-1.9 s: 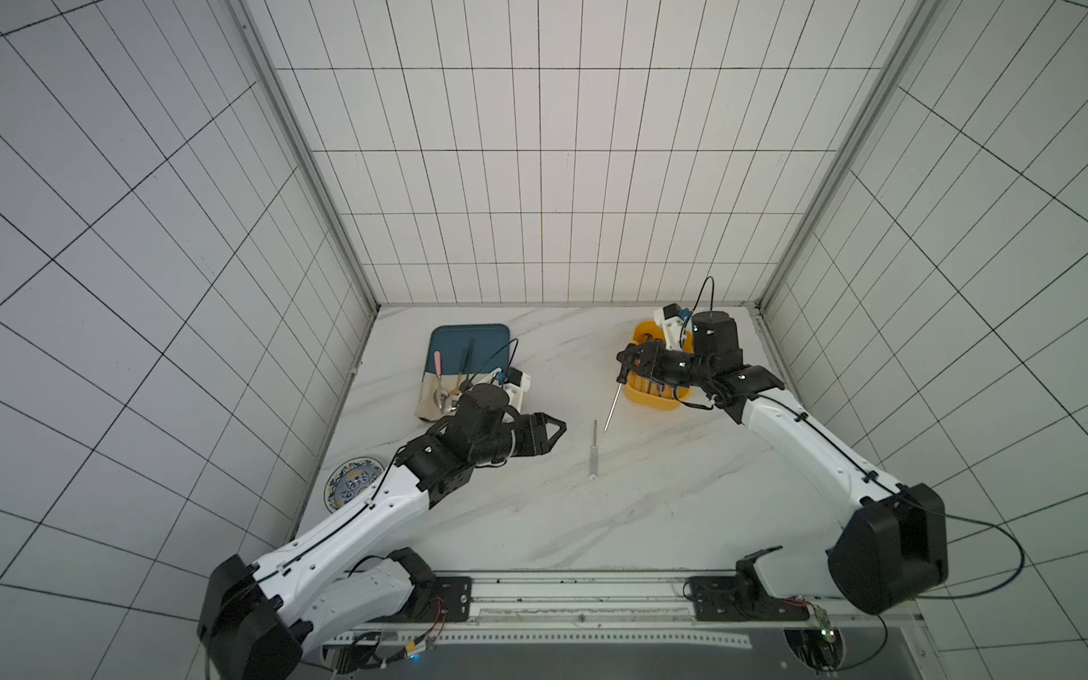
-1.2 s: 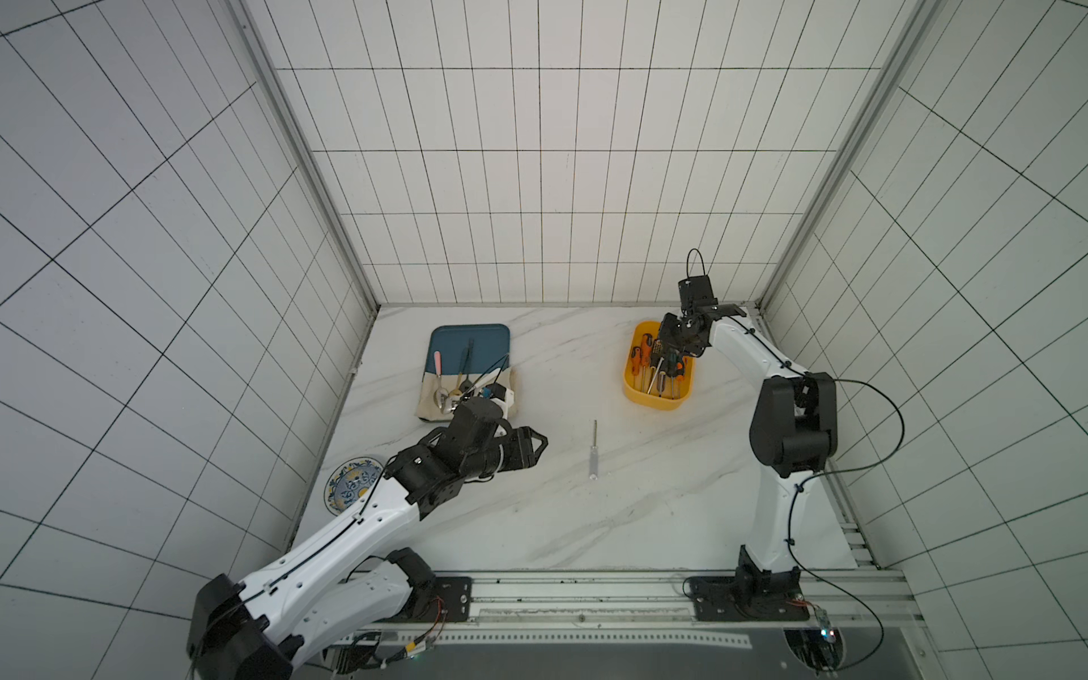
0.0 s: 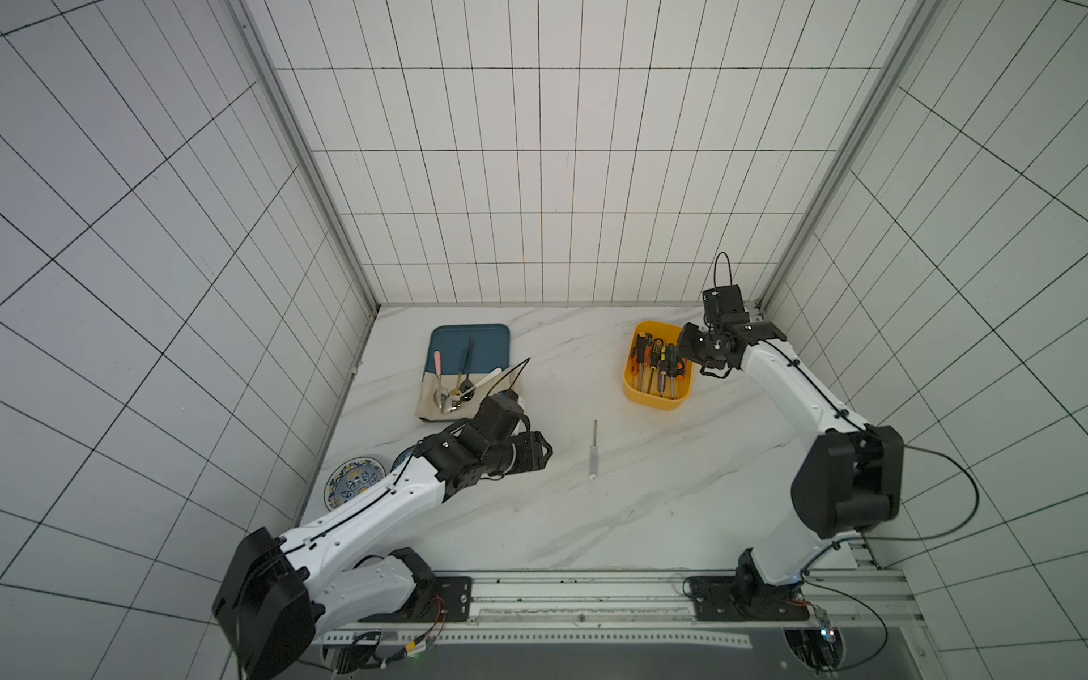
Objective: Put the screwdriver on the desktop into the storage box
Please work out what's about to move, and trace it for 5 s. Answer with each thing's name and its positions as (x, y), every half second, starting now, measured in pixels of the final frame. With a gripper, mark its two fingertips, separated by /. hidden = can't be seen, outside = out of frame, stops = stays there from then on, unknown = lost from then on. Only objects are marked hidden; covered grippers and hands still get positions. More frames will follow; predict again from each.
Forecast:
clear-handled screwdriver: (593, 449) (593, 449) hidden hidden hidden hidden (602, 415) (608, 410) (610, 410) (615, 401) (644, 376)
robot's left gripper: (528, 456)/(551, 451) (563, 457)/(586, 457) (578, 468)/(595, 471) (583, 471)/(600, 475) (587, 471)/(594, 473) (576, 461)/(583, 462) (593, 446)/(599, 447) (603, 438)/(609, 439) (608, 439)/(614, 440) (586, 441)/(604, 441) (544, 448)/(565, 446)
robot's right gripper: (676, 346)/(691, 353) (682, 404)/(697, 411) (687, 424)/(702, 433) (685, 425)/(700, 434) (685, 425)/(700, 434) (669, 427)/(685, 437) (628, 420)/(638, 426) (606, 423)/(613, 426) (603, 420)/(605, 422) (607, 410)/(610, 412) (636, 381)/(641, 383)

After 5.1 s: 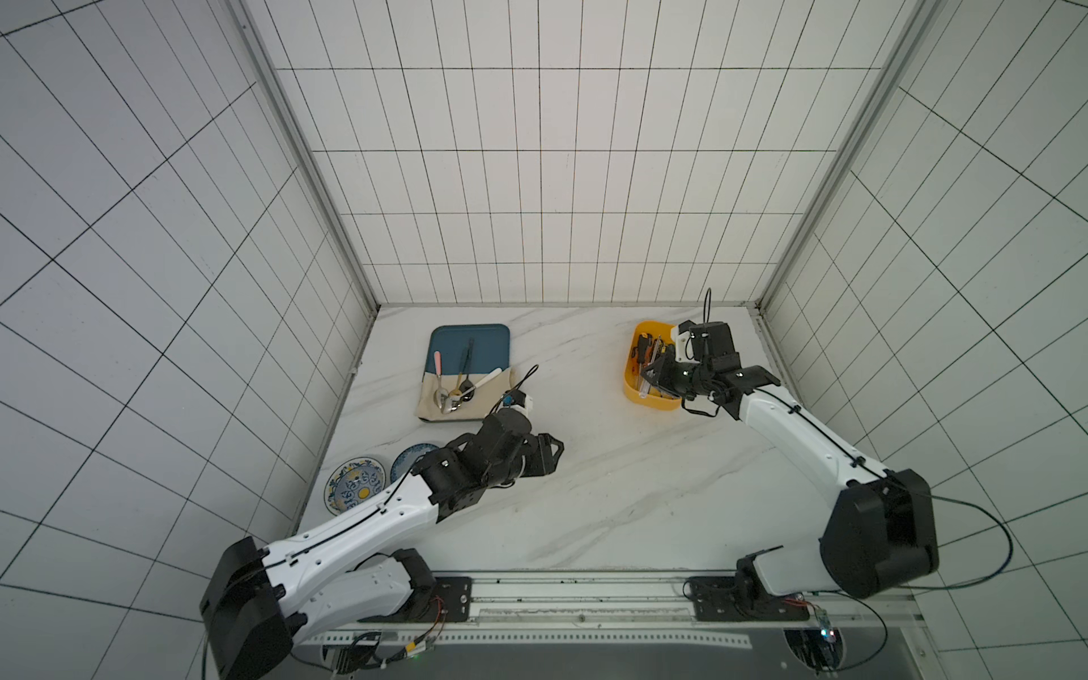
robot's left gripper: (541, 448)/(562, 446) (521, 450)/(544, 446) (512, 451)/(536, 446) (509, 451)/(533, 445) (508, 450)/(532, 445) (507, 452)/(531, 446) (508, 456)/(532, 450) (508, 456)/(531, 450) (498, 456)/(538, 445) (487, 413)/(529, 401) (446, 381)/(488, 365)
robot's right gripper: (642, 373)/(648, 376) (654, 360)/(660, 362) (656, 354)/(662, 356) (654, 363)/(660, 365) (653, 362)/(659, 364) (652, 360)/(658, 362) (649, 361)/(657, 364) (647, 356)/(659, 360) (658, 338)/(676, 344) (668, 358)/(709, 371) (706, 364)/(751, 377)

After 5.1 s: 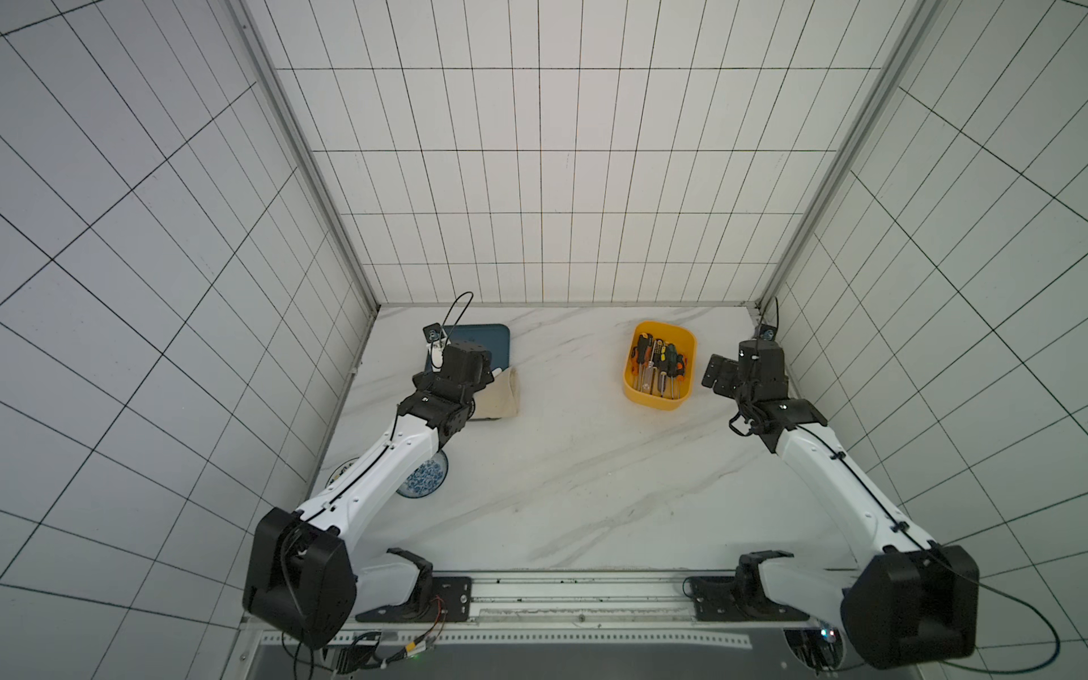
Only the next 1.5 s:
robot's left gripper: (433, 375)/(474, 359) (397, 388)/(439, 374) (404, 395)/(444, 385) (406, 390)/(445, 380)
robot's right gripper: (715, 363)/(761, 377) (727, 375)/(774, 387) (714, 395)/(758, 402) (718, 394)/(761, 403)

